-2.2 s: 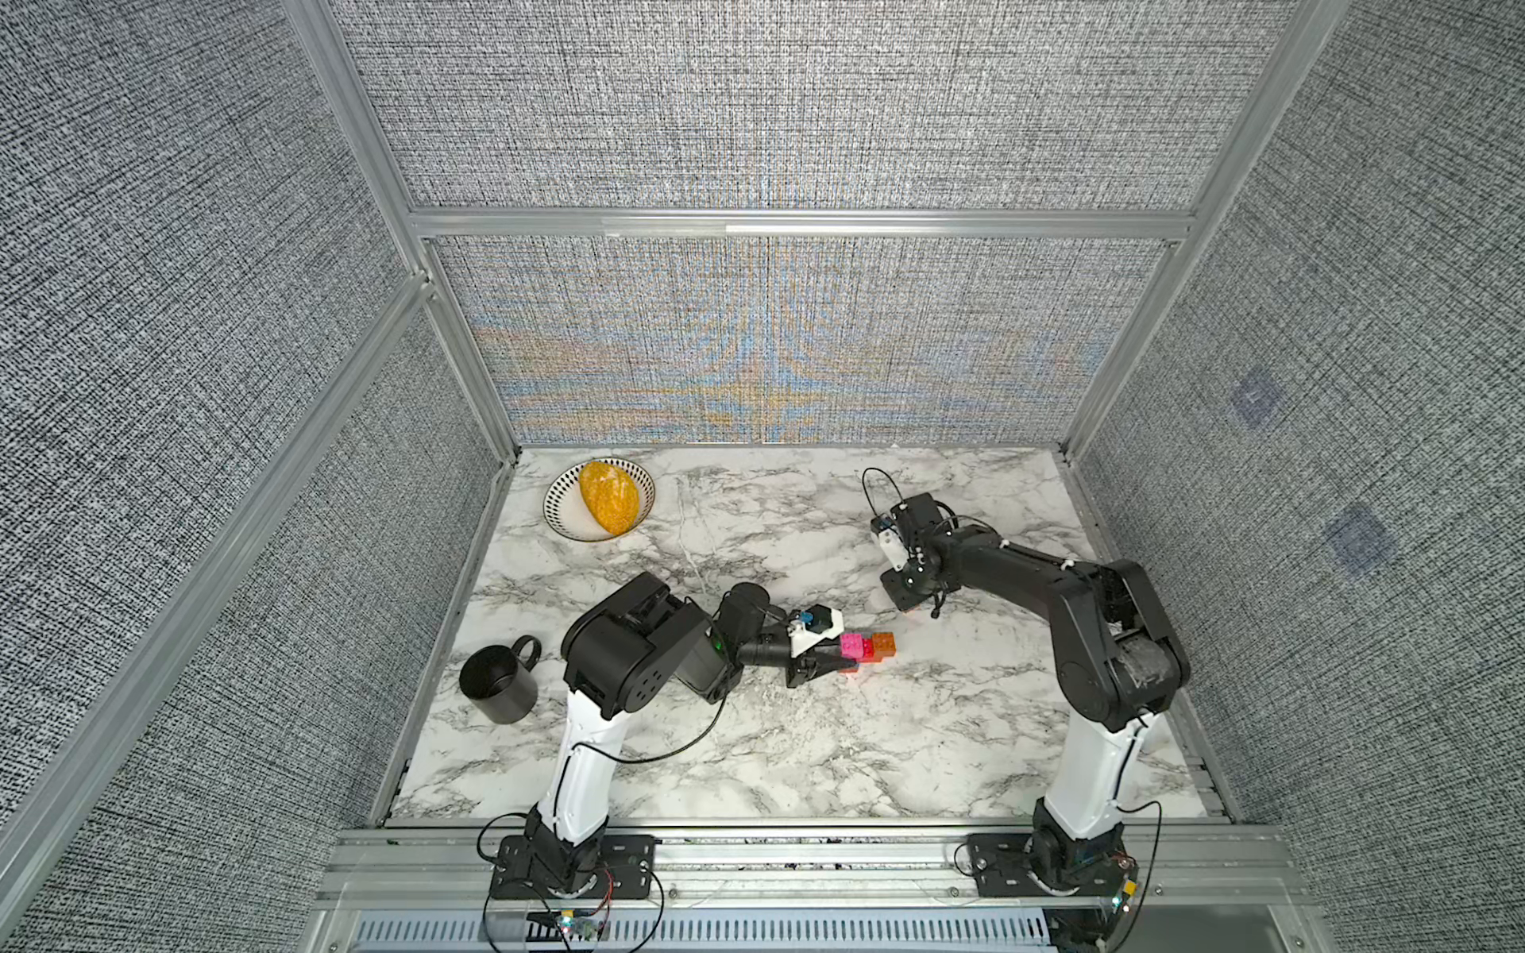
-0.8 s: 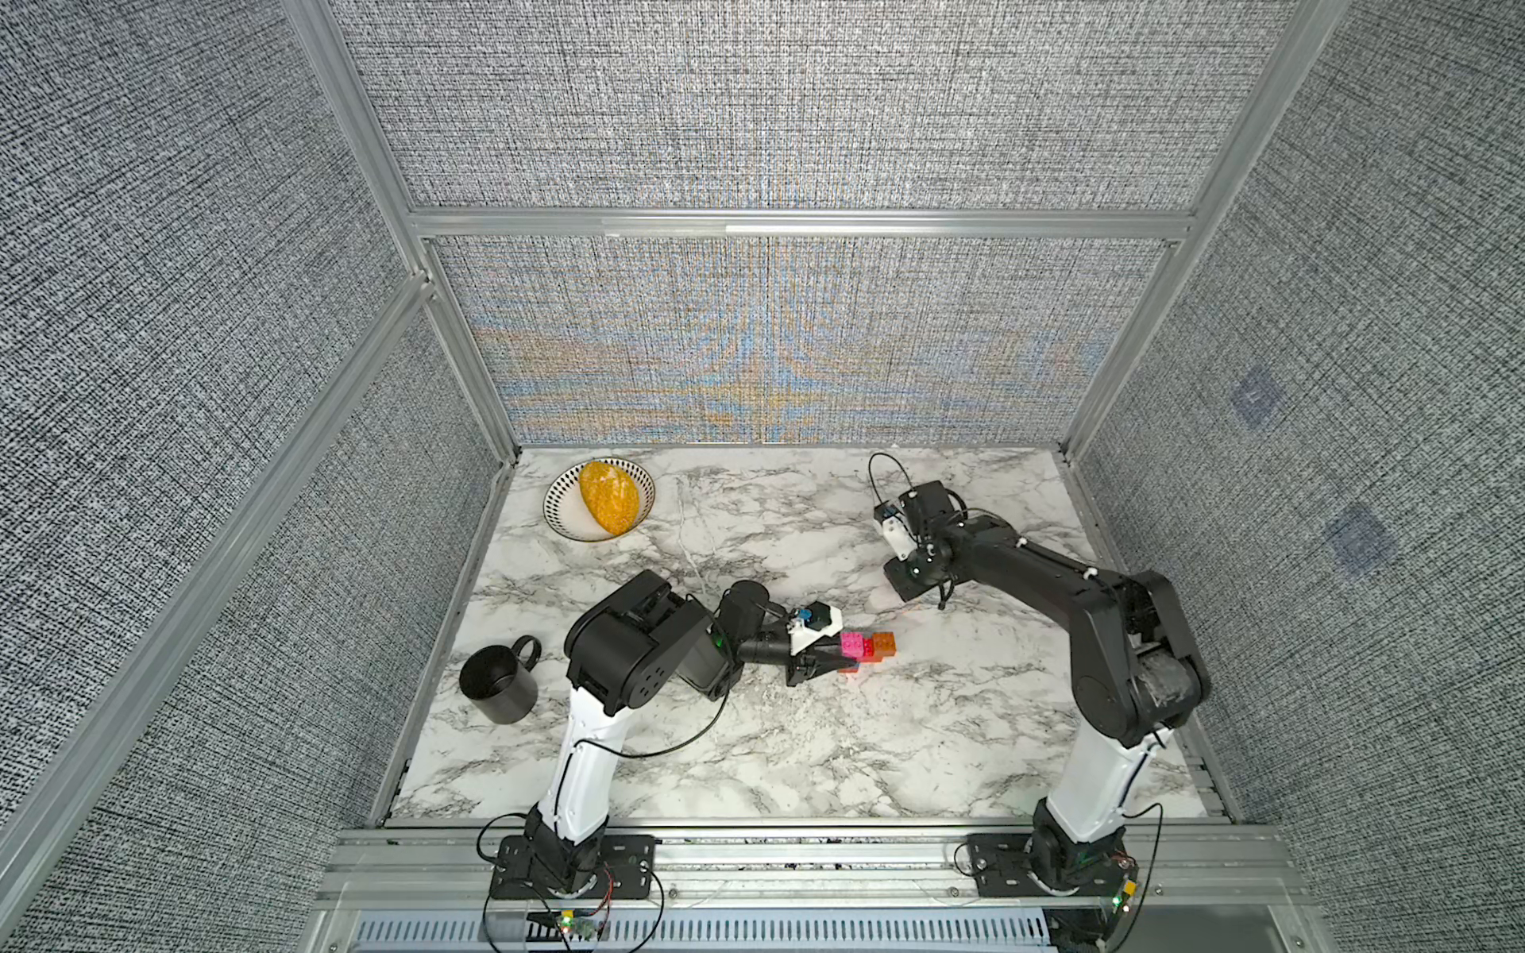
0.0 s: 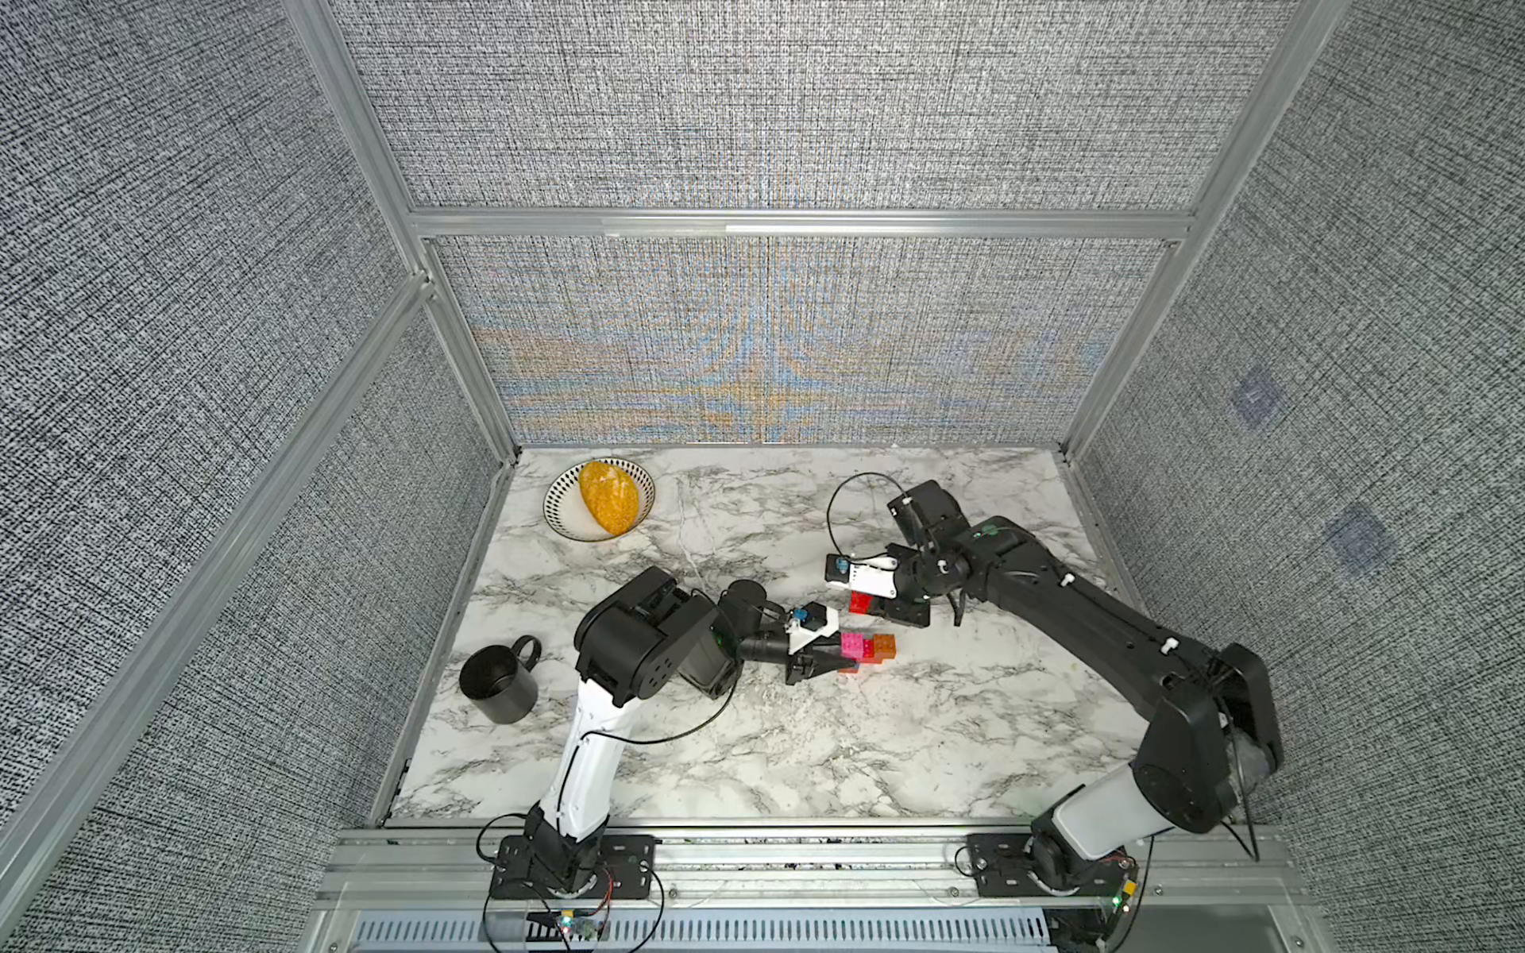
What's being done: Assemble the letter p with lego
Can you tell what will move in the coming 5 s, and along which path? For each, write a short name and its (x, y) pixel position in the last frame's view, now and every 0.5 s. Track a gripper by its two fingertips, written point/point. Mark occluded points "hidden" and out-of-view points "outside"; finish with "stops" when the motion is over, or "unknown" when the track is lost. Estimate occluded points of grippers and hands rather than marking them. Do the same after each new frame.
red lego brick: (867, 605) (860, 639) stops
right gripper: (867, 610)/(867, 596) (865, 646)/(865, 631) (865, 646)/(865, 631) (863, 648)/(863, 634) (862, 648)/(862, 634) (861, 648)/(861, 634) (861, 648)/(861, 633) (864, 646)/(864, 632) (867, 643)/(865, 628) stops

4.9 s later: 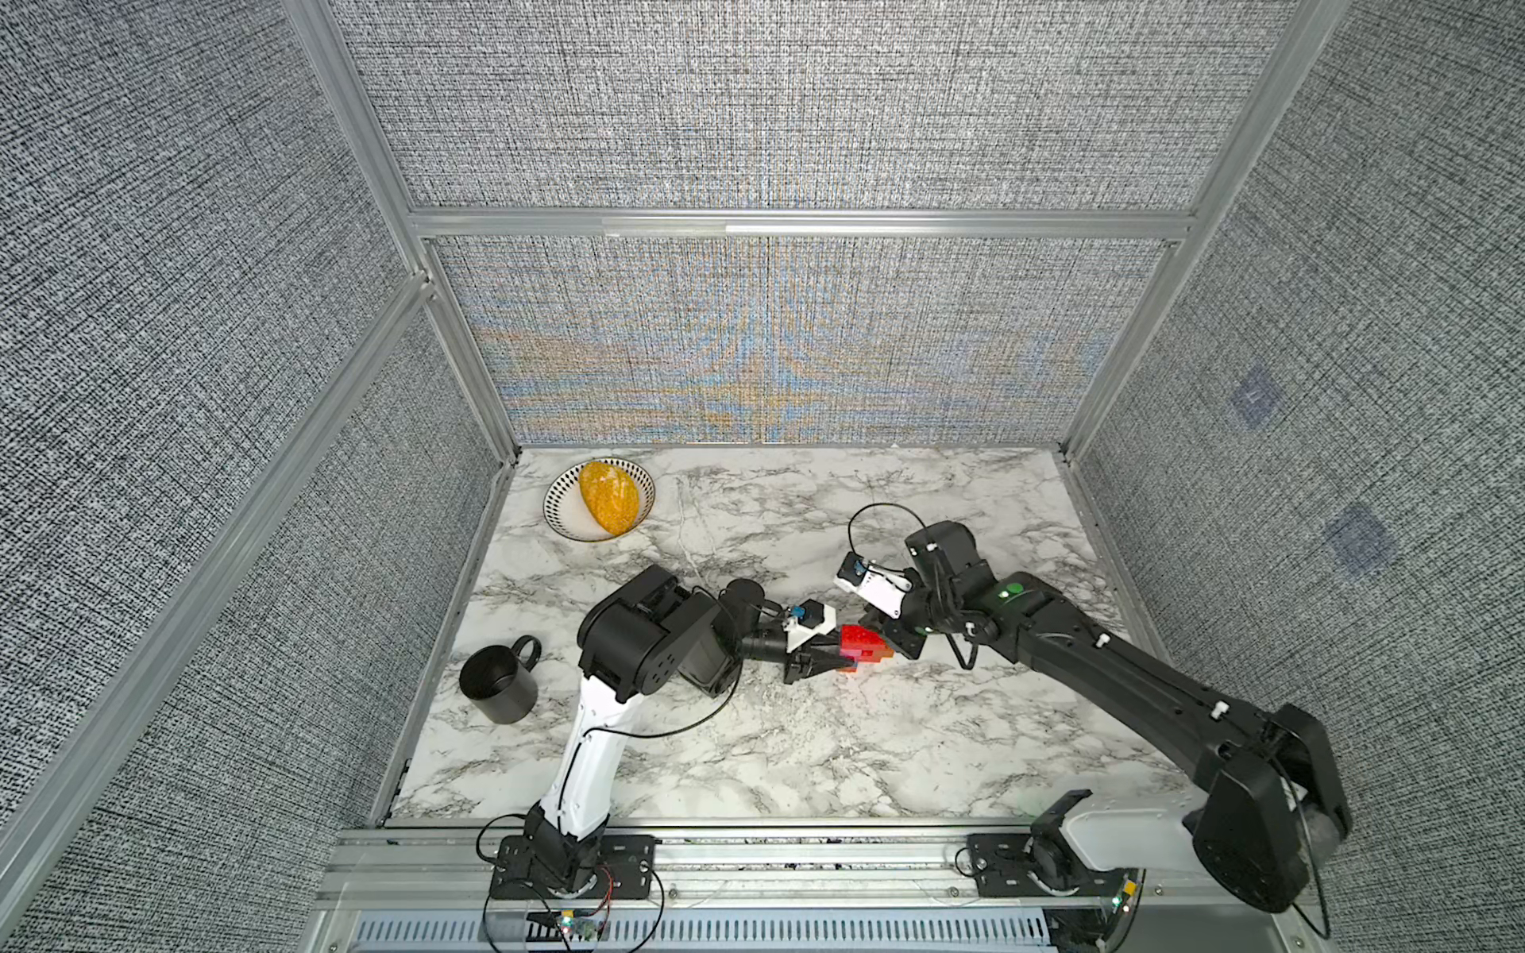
red lego brick: (860, 639) (860, 639) hidden hidden hidden hidden hidden hidden hidden (859, 627) (860, 598)
right gripper: (874, 631)/(865, 615) (861, 642)/(849, 626) (858, 643)/(847, 632) (858, 643)/(848, 636) (858, 643)/(848, 639) (858, 643)/(848, 639) (859, 643)/(849, 639) (860, 643)/(851, 639) (847, 621)/(836, 615) (884, 589)/(878, 575) (966, 568)/(964, 547)

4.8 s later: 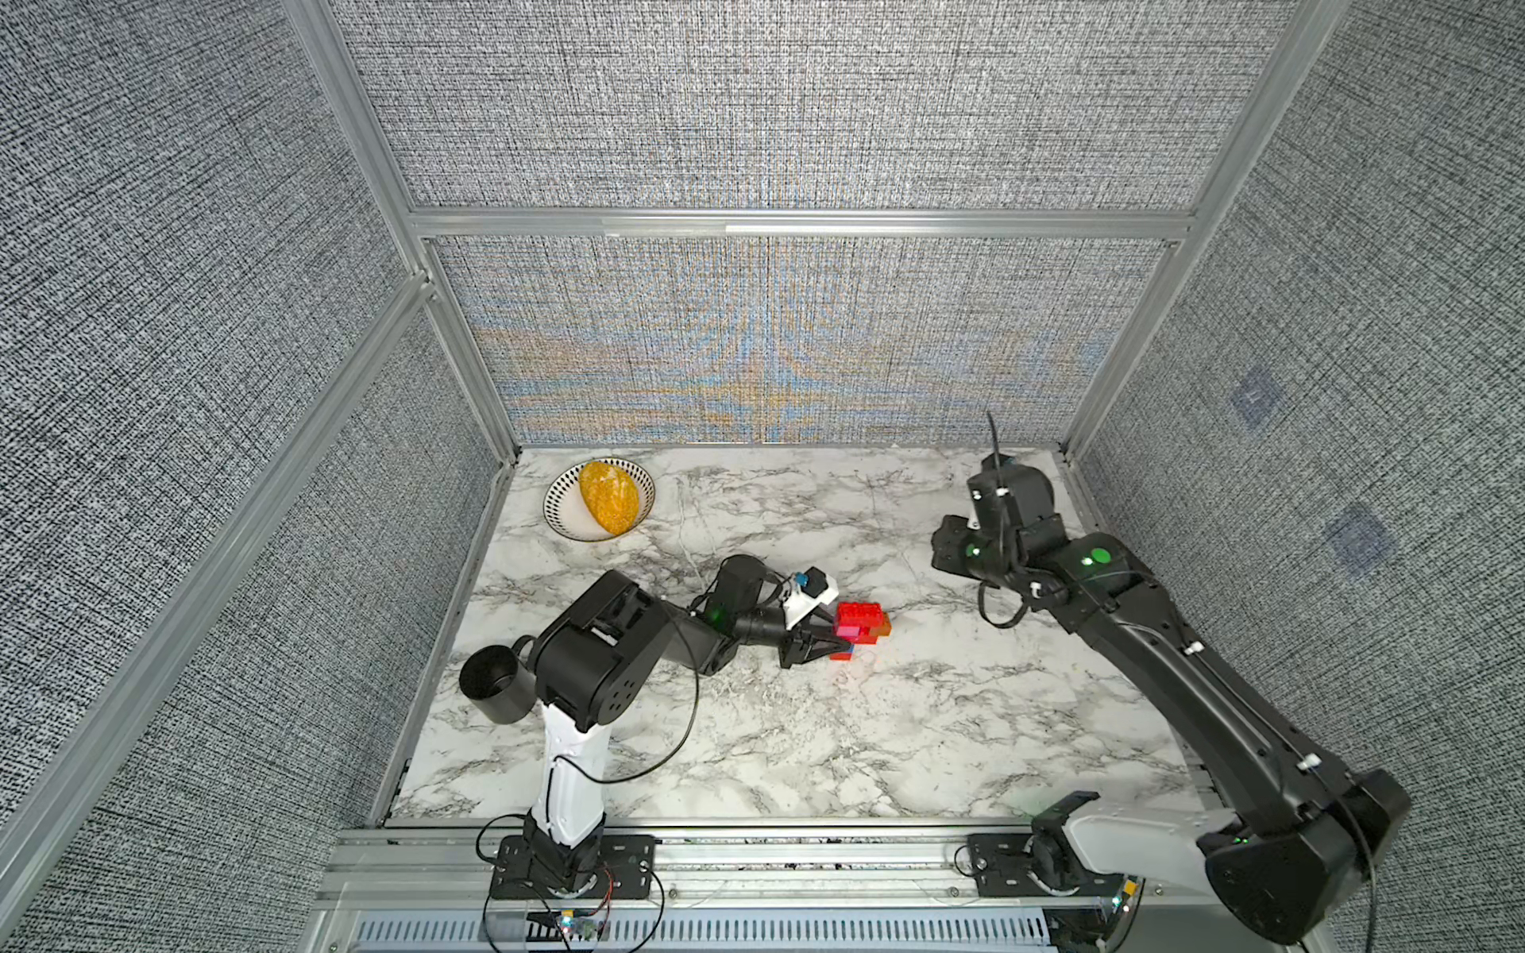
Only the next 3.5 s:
red lego brick: (858, 615) (863, 579) (841, 603) stops
left gripper: (851, 646)/(848, 634) (860, 622)/(858, 612) (851, 639)/(848, 629) (853, 635)/(848, 612) (785, 626)/(785, 589) (700, 614)/(690, 574) (647, 601)/(566, 597) (640, 606)/(622, 574)
right gripper: (937, 567)/(937, 546) (1001, 569)/(996, 548) (1001, 577)/(994, 555) (1003, 577)/(995, 553) (1009, 595)/(1004, 562) (1013, 620)/(1013, 574) (1004, 649)/(1013, 585) (974, 623)/(977, 572)

